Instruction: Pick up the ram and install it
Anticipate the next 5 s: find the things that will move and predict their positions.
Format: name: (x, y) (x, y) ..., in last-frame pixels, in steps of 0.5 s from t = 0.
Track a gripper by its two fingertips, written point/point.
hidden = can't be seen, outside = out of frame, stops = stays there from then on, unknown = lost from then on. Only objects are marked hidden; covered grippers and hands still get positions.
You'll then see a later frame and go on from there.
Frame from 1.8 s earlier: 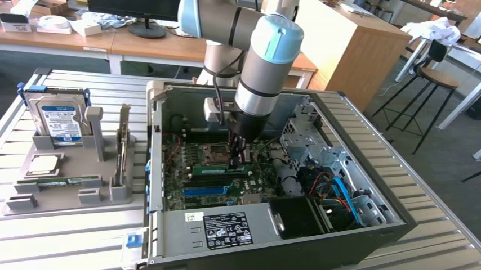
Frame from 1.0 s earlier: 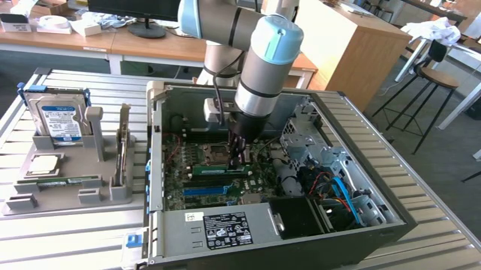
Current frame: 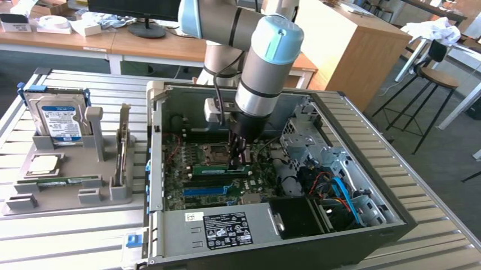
gripper: (231, 167)/(231, 167) (231, 167)/(231, 167) (231, 167)/(231, 167) (231, 167)/(231, 167) (231, 167)/(231, 168) (231, 168)/(231, 168) (230, 169)/(231, 169) (230, 168)/(231, 169) (230, 165)/(231, 172) (230, 162)/(232, 171) (232, 156)/(234, 165)

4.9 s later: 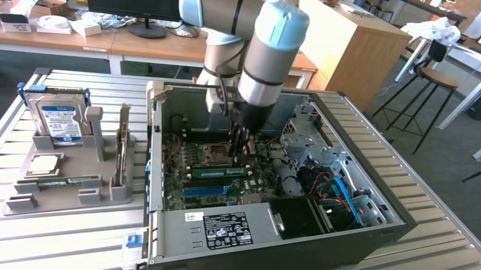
gripper: (232, 157)/(234, 166) (233, 150)/(236, 159) (236, 143)/(238, 152) (238, 136)/(241, 145) (239, 130)/(243, 139) (240, 129)/(243, 137) (240, 129)/(243, 137) (240, 129)/(243, 137) (241, 131)/(242, 135) stops

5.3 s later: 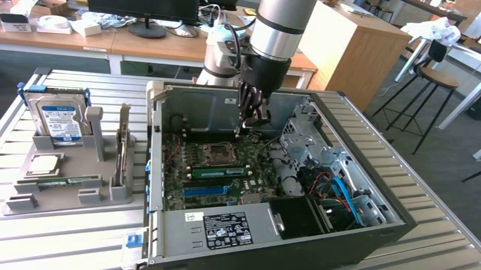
gripper: (241, 133)/(241, 133) (242, 133)/(242, 133) (244, 133)/(244, 133) (247, 133)/(247, 133) (253, 133)/(253, 133) (257, 133)/(257, 133) (257, 133)/(257, 133) (257, 134)/(257, 135) (256, 137)/(256, 137) (255, 140)/(255, 140) (254, 142)/(254, 142)

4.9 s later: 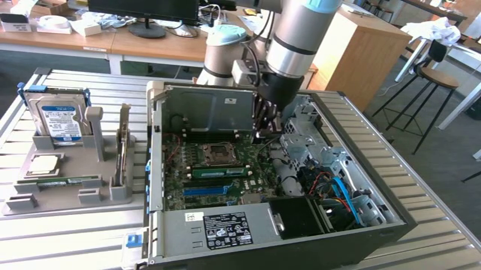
gripper: (254, 142)/(254, 142) (254, 144)/(254, 144) (253, 145)/(253, 145) (252, 147)/(252, 147) (251, 149)/(251, 149) (250, 151)/(251, 152) (250, 153)/(250, 153) (249, 155)/(249, 155) (249, 156)/(249, 156) stops

